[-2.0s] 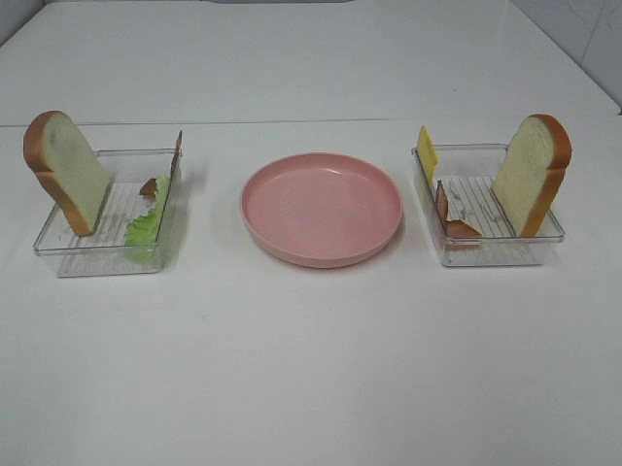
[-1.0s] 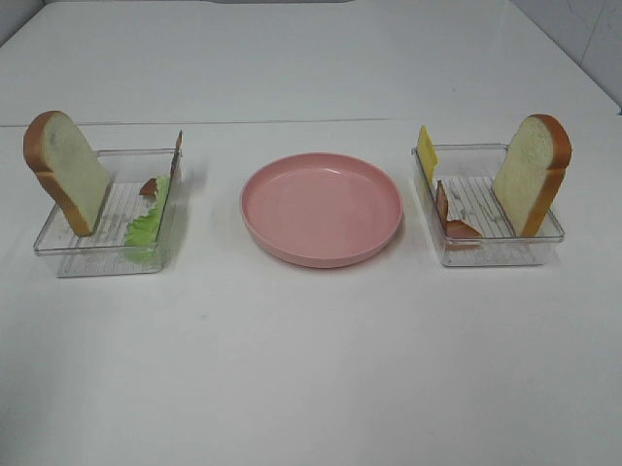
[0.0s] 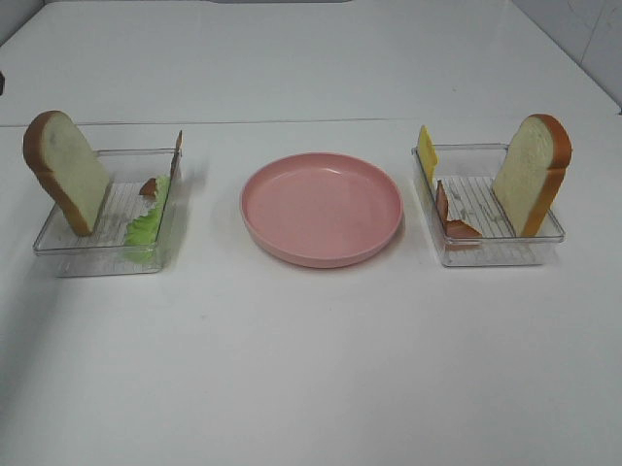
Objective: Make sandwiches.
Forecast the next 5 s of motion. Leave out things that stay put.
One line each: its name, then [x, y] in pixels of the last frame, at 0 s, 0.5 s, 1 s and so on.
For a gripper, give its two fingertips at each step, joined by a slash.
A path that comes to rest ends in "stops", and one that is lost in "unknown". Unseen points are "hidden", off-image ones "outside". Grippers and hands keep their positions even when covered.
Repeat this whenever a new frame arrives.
white bread slice: [67, 172] [67, 172] [67, 172] [73, 174] [45, 90] [141, 87] [268, 104] [320, 129] [322, 160] [324, 191] [324, 196]
left gripper: outside outside [31, 151]/[98, 149] [49, 153]/[82, 151] [18, 64]/[49, 60] [111, 63]/[144, 57] [236, 84]/[270, 75] [288, 111]/[323, 100] [291, 143]/[326, 130] [295, 175]/[329, 159] [282, 179]/[339, 162]

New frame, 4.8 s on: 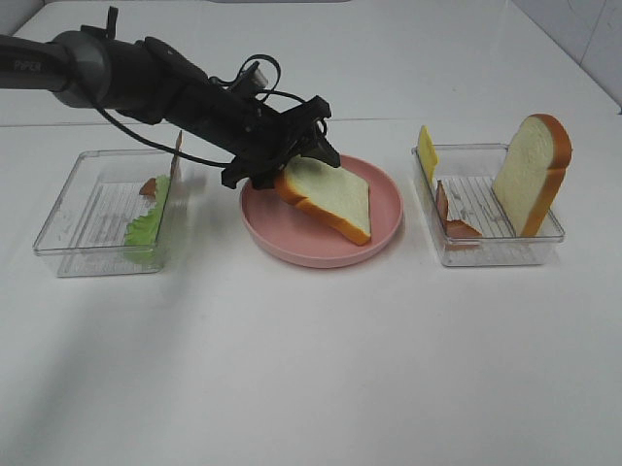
white bread slice: [324, 197] [325, 193] [318, 207] stops
green lettuce leaf: [148, 221] [148, 221] [148, 221] [148, 221] [148, 221] [148, 221] [148, 221] [148, 221] [148, 221] [145, 222] [157, 170]
left gripper: [284, 188]/[338, 166] [279, 160]/[341, 154] [254, 160]/[329, 165] [234, 104]/[316, 112] [154, 86]/[243, 94] [86, 116]/[179, 125] [93, 170]/[180, 180] [112, 199]/[193, 208] [137, 205]/[179, 211] [151, 205]/[162, 208] [153, 151]/[163, 154]

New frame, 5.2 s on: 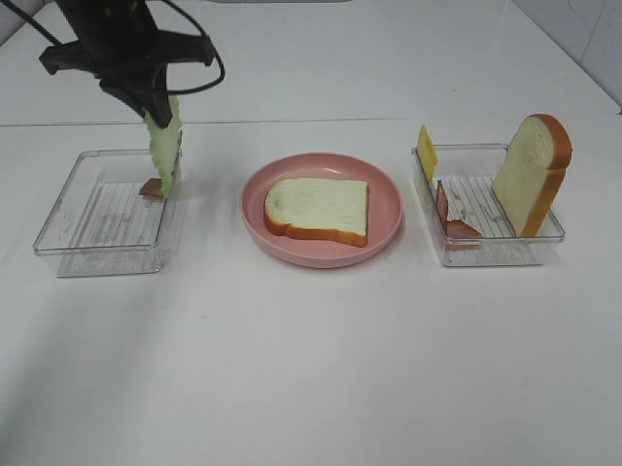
green lettuce leaf: [164, 143] [274, 83] [351, 125] [350, 184] [332, 199] [326, 201] stops
left gripper: [155, 124]/[165, 127] [265, 68]/[275, 70] [340, 111]/[350, 112] [333, 169]/[343, 169] [305, 184]/[315, 186] [267, 139]/[324, 132] [203, 81]/[286, 81] [142, 58]/[232, 65] [98, 97]/[188, 102] [123, 131]/[205, 134] [139, 149]/[211, 150]

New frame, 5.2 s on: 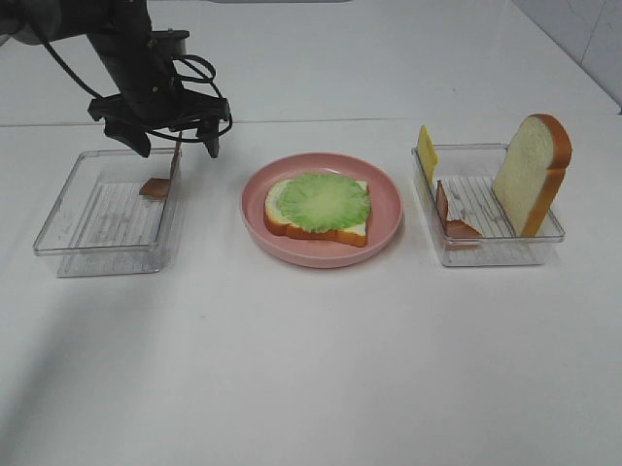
brown bacon strip: [167, 172] [165, 169] [179, 139] [244, 99] [331, 121] [370, 170] [341, 193] [323, 199] [318, 201] stops
left gripper: [146, 156]/[214, 157] [162, 148]/[192, 149] [180, 114]/[188, 116] [236, 70]/[246, 72] [327, 93]/[336, 94] [365, 143]/[375, 142] [322, 168]/[331, 168] [287, 176]/[320, 177] [247, 140]/[322, 143] [157, 55]/[246, 72] outside

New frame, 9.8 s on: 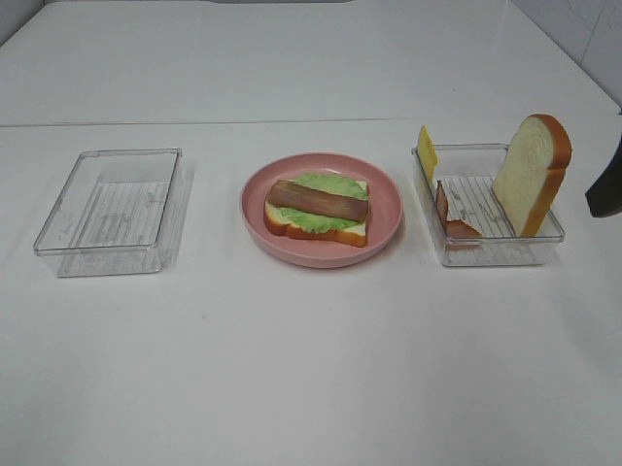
reddish bacon strip: [453, 219] [453, 219] [453, 219] [453, 219] [453, 219] [453, 219] [454, 219] [462, 205] [478, 171] [440, 155] [330, 147]
right gripper: [593, 215]/[620, 192] [499, 186]/[598, 163] [438, 160]/[533, 140] [421, 184]/[510, 166] [404, 209]/[487, 192] [409, 221]/[469, 207] [432, 217]/[453, 212] [453, 198]/[461, 196] [480, 157]/[487, 156] [442, 140]/[450, 139] [329, 137]/[337, 136]

